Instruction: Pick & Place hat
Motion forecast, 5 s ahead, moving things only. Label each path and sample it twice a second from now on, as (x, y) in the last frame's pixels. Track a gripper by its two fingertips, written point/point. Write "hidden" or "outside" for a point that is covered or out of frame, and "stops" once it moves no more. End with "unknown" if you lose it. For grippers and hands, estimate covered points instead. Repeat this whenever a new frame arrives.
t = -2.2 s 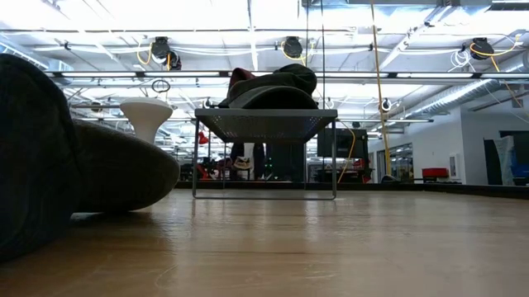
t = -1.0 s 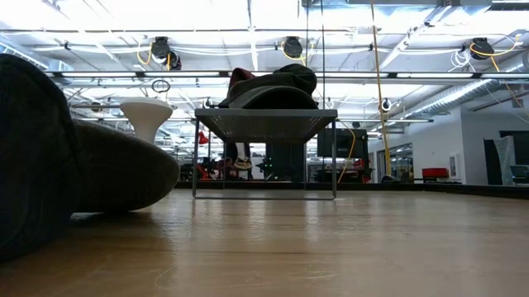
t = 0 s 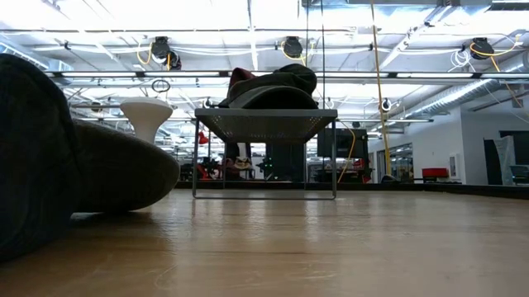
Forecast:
olive green cap: hidden hidden hidden hidden hidden (218, 10) (208, 20) (227, 26) (246, 26) (260, 30) (263, 38)

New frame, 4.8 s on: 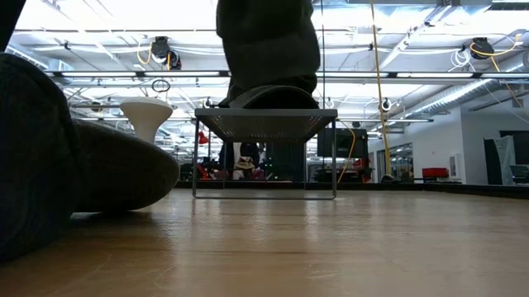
olive green cap: (267, 35) (258, 43) (259, 46) (267, 50) (269, 61) (269, 65) (268, 69) (267, 72) stops
robot's left gripper: outside outside outside (267, 5)/(267, 5) (272, 38)/(272, 38) (270, 52)/(270, 52) (270, 77)/(270, 77) (268, 80)/(269, 83) (266, 54)/(269, 58) (249, 21)/(261, 16) outside

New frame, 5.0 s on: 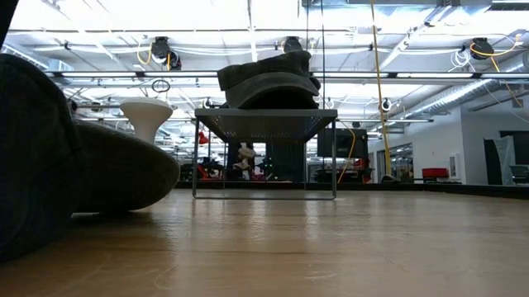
dark charcoal cap: (63, 161) (63, 161) (63, 161) (63, 161) (62, 160) (62, 154) (72, 130) (81, 106) (116, 38) (137, 12) hidden
robot's left gripper: outside outside outside outside outside outside outside (83, 52)/(83, 52) outside outside outside

